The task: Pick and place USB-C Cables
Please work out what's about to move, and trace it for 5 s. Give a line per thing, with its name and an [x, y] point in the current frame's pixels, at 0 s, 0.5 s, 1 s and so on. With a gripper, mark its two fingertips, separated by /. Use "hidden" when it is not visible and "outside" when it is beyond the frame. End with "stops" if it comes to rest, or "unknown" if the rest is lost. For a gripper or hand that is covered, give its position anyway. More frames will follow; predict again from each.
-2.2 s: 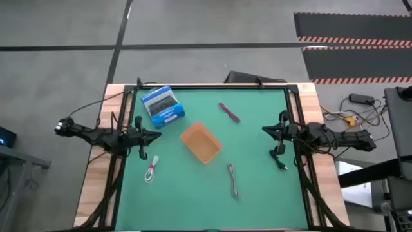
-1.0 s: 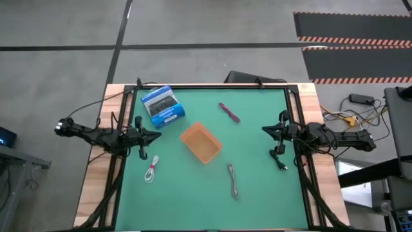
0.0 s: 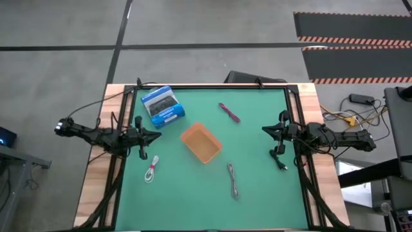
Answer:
robot's right gripper: [259, 130]/[259, 130] [259, 130]/[259, 130] [259, 131]/[259, 131] [260, 130]/[260, 130] [260, 127]/[260, 127] [252, 127]/[252, 127] [245, 129]/[245, 129] [257, 142]/[257, 142] [276, 152]/[276, 152] [276, 156]/[277, 155] [273, 160]/[279, 155]

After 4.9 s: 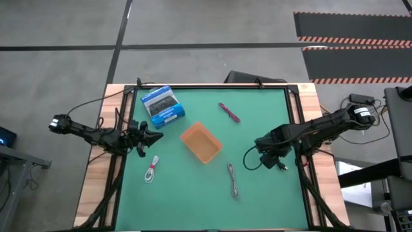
black coiled cable: [278, 160] [278, 160] [278, 160] [278, 160] [277, 161] [273, 160] [265, 159] [254, 161] [242, 161] [229, 155] [217, 147]
robot's right gripper: [274, 161]/[279, 156] [271, 160]/[277, 155] [272, 161]/[278, 156] [273, 160]/[276, 158] [273, 160]/[274, 159] [270, 159]/[271, 159] [259, 156]/[260, 155] [249, 156]/[250, 156] [236, 156]/[237, 156] [223, 150]/[224, 150] [211, 142]/[212, 141]

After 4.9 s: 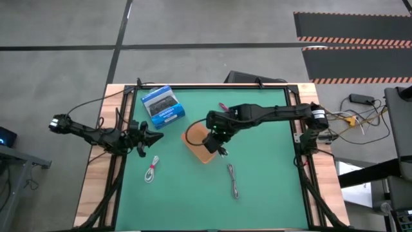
black coiled cable: [220, 148] [208, 143] [200, 139] [201, 139] [202, 141] stops
robot's right gripper: [213, 143]/[214, 143] [200, 138]/[201, 137] [195, 136]/[195, 136] [195, 135]/[196, 134] [197, 138]/[198, 137] [197, 140]/[198, 139] stops

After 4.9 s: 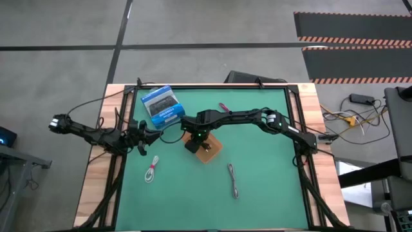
robot's left gripper: [163, 133]/[163, 133] [163, 133]/[163, 133] [163, 133]/[163, 133] [163, 133]/[163, 133] [163, 133]/[163, 133] [164, 135]/[164, 135] [167, 135]/[167, 135] [178, 139]/[178, 139] [190, 157]/[190, 157] [202, 175]/[202, 175] [181, 180]/[181, 180]
robot's right gripper: [197, 141]/[198, 140] [197, 142]/[198, 140] [197, 142]/[199, 140] [196, 142]/[199, 138] [200, 142]/[202, 138] [215, 154]/[216, 150] [230, 153]/[230, 150] [241, 148]/[241, 146] [251, 145]/[251, 143] [259, 147]/[259, 144] [260, 147]/[259, 144]

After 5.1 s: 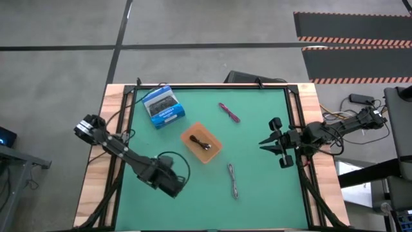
white coiled cable with red tie: hidden hidden hidden [151, 169] [151, 170] [151, 170] [151, 170] hidden hidden hidden [197, 159]
robot's left gripper: [168, 182]/[168, 182] [156, 180]/[156, 180] [154, 173]/[154, 173] [151, 171]/[157, 173] [151, 167]/[159, 170] [152, 168]/[160, 171] [153, 168]/[160, 171] [156, 170]/[159, 171] [158, 169]/[160, 170] [172, 163]/[174, 164] [200, 163]/[201, 165]
robot's right gripper: [260, 147]/[259, 144] [260, 147]/[259, 144] [260, 147]/[259, 144] [259, 147]/[259, 145] [259, 147]/[259, 145] [259, 148]/[258, 145] [259, 148]/[258, 145] [258, 148]/[258, 145] [258, 148]/[257, 146] [256, 149]/[256, 147] [252, 152]/[251, 150]

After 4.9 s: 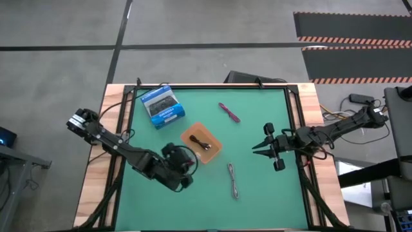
white coiled cable with red tie: [194, 158] [209, 165] [209, 161] [210, 157] [209, 157] [201, 153] [198, 150] stops
robot's left gripper: [193, 161]/[194, 163] [210, 164]/[211, 166] [211, 160]/[212, 163] [211, 155]/[212, 157] [211, 155]/[211, 157] [201, 149]/[201, 151] [199, 148]/[199, 151] [200, 151]/[200, 154] [200, 151]/[200, 154] [200, 150]/[200, 155] [196, 145]/[198, 155]
robot's right gripper: [253, 152]/[252, 149] [247, 153]/[246, 151] [242, 153]/[242, 150] [228, 158]/[227, 152] [218, 162]/[217, 151] [208, 158]/[207, 147] [203, 156]/[202, 144] [198, 156]/[198, 144] [194, 153]/[194, 149] stops

